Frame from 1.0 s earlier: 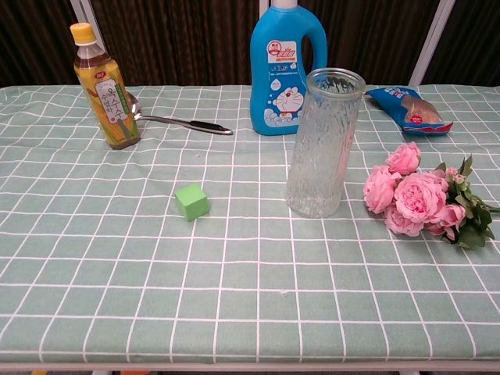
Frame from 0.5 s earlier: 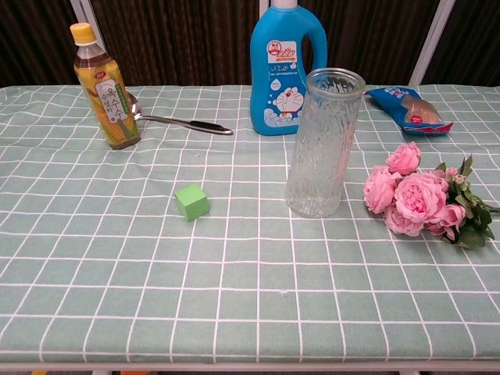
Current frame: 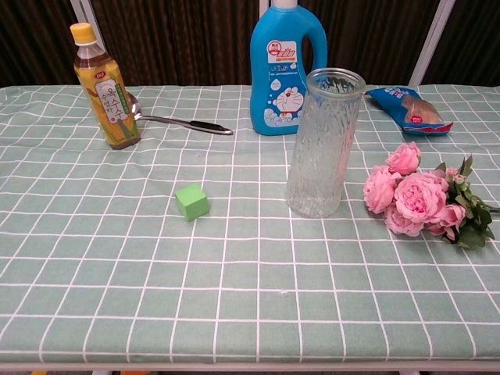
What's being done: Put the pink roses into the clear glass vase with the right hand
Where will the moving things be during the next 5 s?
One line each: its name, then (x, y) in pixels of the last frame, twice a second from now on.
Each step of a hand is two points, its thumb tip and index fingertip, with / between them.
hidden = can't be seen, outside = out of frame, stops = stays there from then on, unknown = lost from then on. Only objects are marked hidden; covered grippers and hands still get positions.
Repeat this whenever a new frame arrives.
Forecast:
pink rose bouquet: (434, 198) (434, 198) (434, 198) (435, 197) (441, 195) (469, 112) hidden (496, 0) (428, 0) (369, 0) (357, 3)
right robot hand: outside (466, 222)/(423, 132) (425, 229)/(384, 148) (413, 227)/(378, 155) (406, 215)/(393, 158) (443, 129)/(440, 70) outside outside outside outside outside

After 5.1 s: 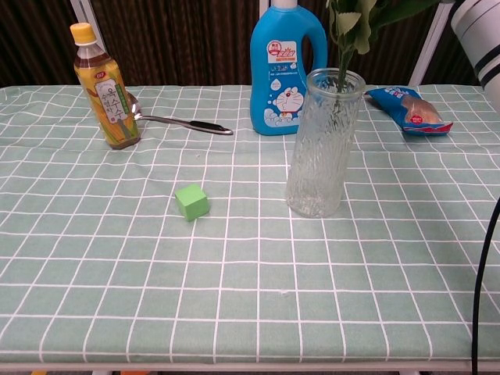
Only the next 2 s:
pink rose bouquet: (355, 4) (345, 27) (341, 40) stops
right robot hand: outside outside (315, 25)/(332, 0) (394, 55)/(415, 2) outside

